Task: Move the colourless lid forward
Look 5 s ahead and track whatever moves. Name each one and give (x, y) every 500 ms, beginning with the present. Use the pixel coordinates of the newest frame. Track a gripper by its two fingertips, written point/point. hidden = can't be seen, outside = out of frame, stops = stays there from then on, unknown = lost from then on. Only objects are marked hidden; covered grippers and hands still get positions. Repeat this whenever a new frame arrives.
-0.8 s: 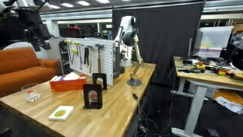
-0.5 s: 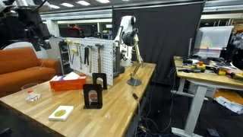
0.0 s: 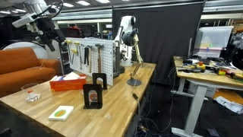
gripper: (64, 49)/(54, 51) (71, 54)/(61, 55) (70, 53)/(60, 54) (77, 63)/(68, 63) (86, 71)/(78, 70) (89, 80)/(82, 79) (91, 83)/(83, 82) (90, 86)/(83, 84) (90, 87)/(84, 85) (91, 89)/(84, 86) (92, 89)/(86, 86)

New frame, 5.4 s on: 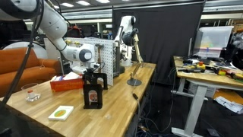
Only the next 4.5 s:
clear colourless lid: (88, 92) (88, 92) (88, 91) (84, 89) (74, 86) (58, 87) (46, 92) (42, 98) (43, 102) (44, 106)
gripper: (92, 89)/(86, 86) (91, 91)/(85, 88) (90, 91)/(86, 90) (89, 89)/(87, 88) (78, 85)/(75, 84) (60, 85)/(57, 84) (47, 90)/(43, 89) (46, 96)/(42, 96) (46, 99)/(42, 98) (50, 93)/(41, 92)

